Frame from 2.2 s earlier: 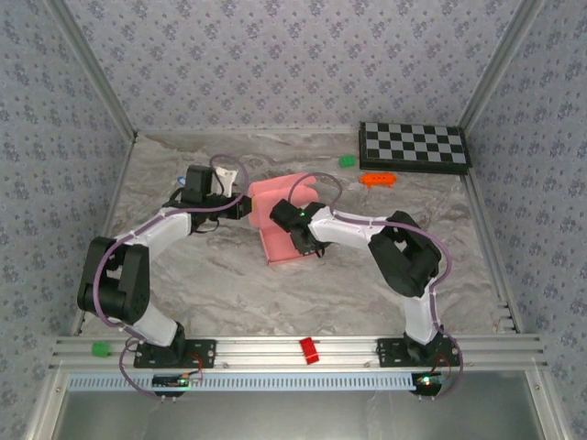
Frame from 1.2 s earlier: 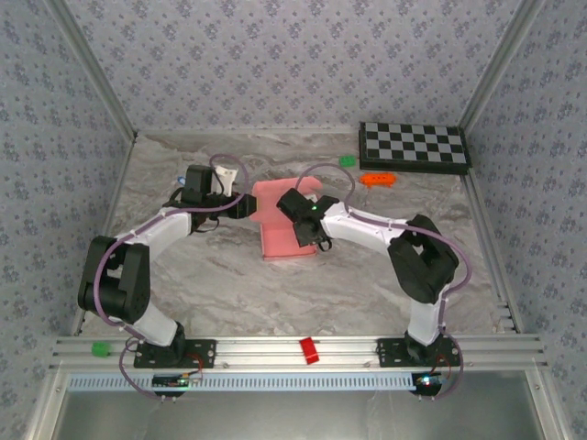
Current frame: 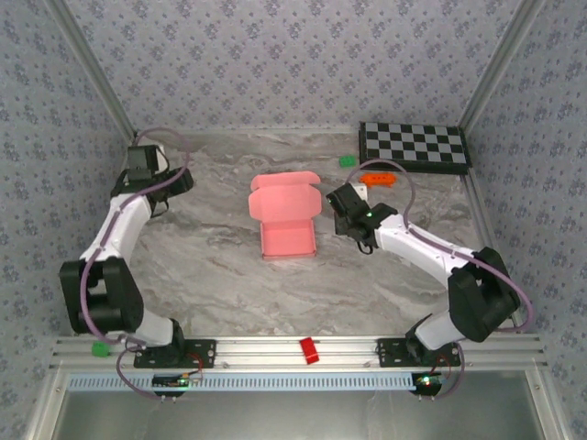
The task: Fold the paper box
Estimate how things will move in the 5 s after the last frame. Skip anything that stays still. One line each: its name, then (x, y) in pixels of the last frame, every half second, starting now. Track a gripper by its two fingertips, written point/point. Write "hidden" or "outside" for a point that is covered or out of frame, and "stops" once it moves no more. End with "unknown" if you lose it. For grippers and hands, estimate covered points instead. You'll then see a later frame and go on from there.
small blue and white item: hidden hidden hidden (182, 181) (182, 181) (182, 181) hidden hidden hidden hidden (254, 218)
robot's left gripper: (168, 185)/(185, 179) (171, 188)/(184, 182) (172, 187)/(181, 181) (173, 181)/(180, 174) (181, 184)/(187, 178) (185, 188)/(189, 183) (186, 186)/(186, 186) (177, 196)/(177, 196) (188, 197)/(188, 197) (213, 204)/(213, 204) (256, 213)/(256, 213)
robot's right gripper: (345, 221)/(363, 220) (347, 226)/(365, 226) (347, 227)/(365, 227) (344, 228)/(362, 228) (343, 229)/(361, 229) (343, 231)/(361, 231) (342, 232)/(360, 232) (342, 232)/(359, 232) (343, 232)/(360, 232) (344, 239)/(361, 239) (335, 243)/(351, 243)

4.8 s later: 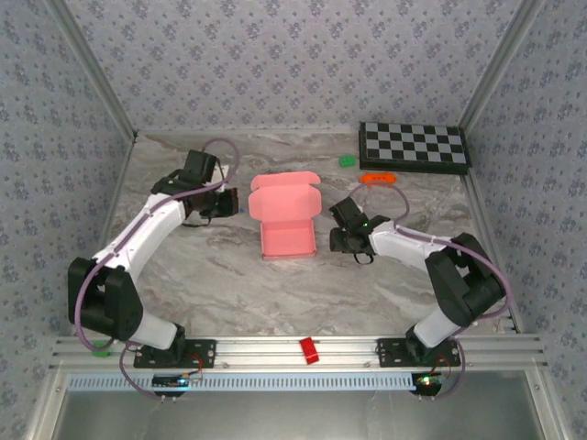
small blue and white item: (236, 210) (276, 228) (293, 236) stops
robot's left gripper: (235, 208)/(235, 208) (276, 227)/(276, 227) (293, 234)/(293, 234) (290, 235)/(290, 235) (279, 236)/(284, 236) (270, 224)/(280, 224) (260, 218)/(270, 218) (236, 204)/(250, 204) (242, 193)/(255, 193) (252, 193)/(262, 193) (255, 192)/(261, 192)
robot's right gripper: (338, 242)/(354, 242) (330, 245)/(345, 245) (325, 243)/(339, 243) (323, 242)/(338, 242) (323, 243)/(338, 243) (325, 238)/(340, 238) (328, 228)/(343, 229) (325, 201)/(340, 201) (318, 191)/(332, 189) (314, 192)/(327, 191) (315, 190)/(323, 189)

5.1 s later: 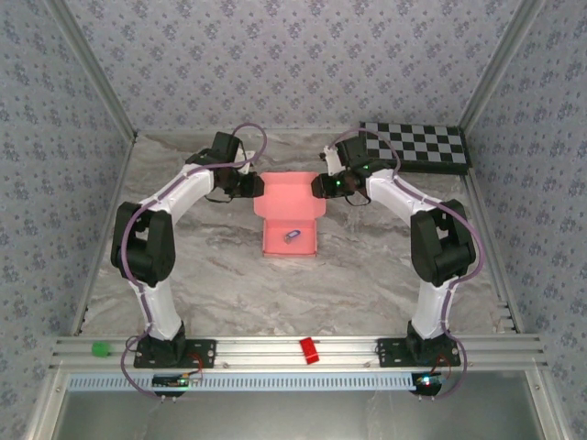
pink paper box: (290, 214) (290, 214) (290, 214) (291, 213) (289, 206) (287, 195) (287, 194) (288, 192) (288, 192) (287, 194) (286, 198)
small blue and white item: (292, 236) (292, 236) (292, 236) (293, 236) (291, 228) stops
robot's left gripper: (256, 192)/(261, 192) (254, 192)/(263, 192) (255, 194)/(264, 194) (260, 193)/(262, 193) (262, 185)/(262, 185) (259, 172)/(259, 172) (258, 174)/(258, 174) (259, 176)/(259, 176) (260, 177)/(260, 177) (262, 179)/(262, 179) (260, 182)/(261, 182)
robot's right gripper: (315, 190)/(323, 189) (314, 191)/(323, 190) (316, 195)/(324, 194) (320, 194)/(323, 193) (319, 188)/(319, 188) (317, 174)/(317, 174) (314, 174)/(314, 174) (314, 173)/(314, 173) (313, 175)/(313, 175) (315, 180)/(315, 180) (314, 182)/(314, 182)

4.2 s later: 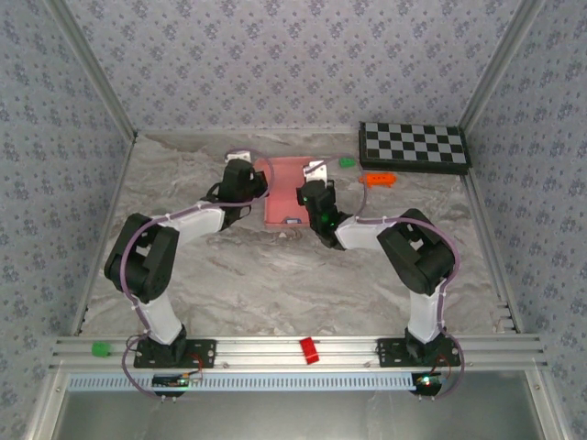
pink paper box: (288, 192) (286, 196) (285, 200) (283, 203) (281, 209) (280, 214) stops
small blue and white item: (292, 221) (290, 224) (288, 226) (286, 229) (285, 231) (285, 230) (284, 231) stops
robot's left gripper: (261, 177)/(261, 177) (263, 179)/(263, 179) (260, 184)/(261, 183) (259, 189)/(262, 188) (258, 197)/(261, 196) (256, 204)/(260, 203) (258, 206)/(261, 205) (257, 209)/(261, 208) (255, 215)/(259, 214) (253, 222)/(257, 221) (250, 217)/(257, 215)
robot's right gripper: (313, 175)/(314, 175) (315, 181)/(316, 181) (313, 183)/(313, 183) (312, 188)/(312, 188) (310, 193)/(311, 193) (308, 200)/(310, 200) (308, 202)/(310, 202) (309, 204)/(310, 204) (308, 210)/(310, 209) (309, 215)/(311, 215) (310, 219)/(322, 218)

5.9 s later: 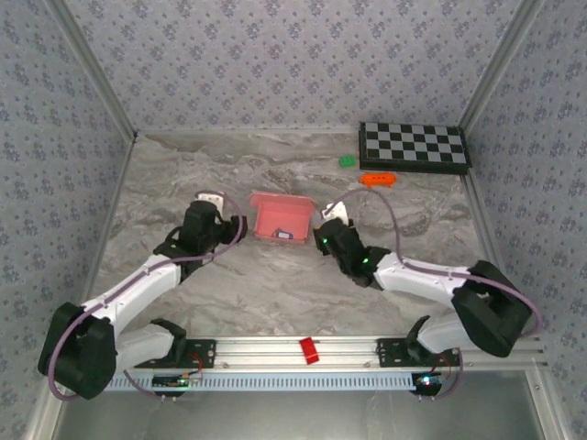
robot's left gripper: (219, 219)/(241, 219) (222, 199)/(247, 206) (233, 189)/(255, 195) (237, 182)/(258, 179) (245, 193)/(263, 185) (250, 196)/(267, 188) (252, 199)/(268, 190) (249, 198)/(266, 188) (227, 197)/(246, 190) (233, 213)/(249, 212) (242, 202)/(257, 203)
robot's right gripper: (322, 227)/(339, 223) (332, 220)/(347, 215) (320, 215)/(334, 211) (319, 190)/(334, 193) (316, 191)/(328, 198) (310, 196)/(321, 203) (306, 193)/(316, 202) (307, 195)/(317, 206) (334, 199)/(344, 208) (320, 220)/(331, 221) (307, 211)/(319, 210)

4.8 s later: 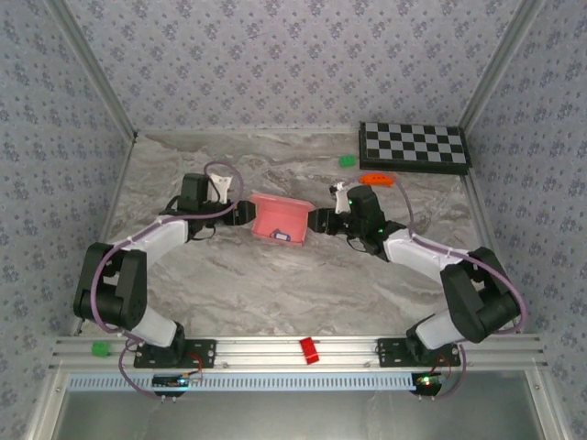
robot's left gripper: (240, 209)/(255, 209) (246, 202)/(261, 204) (249, 200)/(263, 202) (256, 202)/(265, 204) (252, 209)/(261, 211) (252, 212)/(260, 213) (230, 209)/(246, 212) (230, 198)/(249, 203) (239, 197)/(252, 201) (242, 201)/(251, 204) (246, 201)/(250, 203)
robot's right gripper: (309, 217)/(320, 216) (305, 210)/(316, 209) (307, 209)/(316, 209) (303, 209)/(309, 209) (299, 213)/(306, 212) (297, 214)/(303, 214) (302, 213)/(308, 213) (303, 207)/(308, 206) (304, 206)/(308, 205) stops

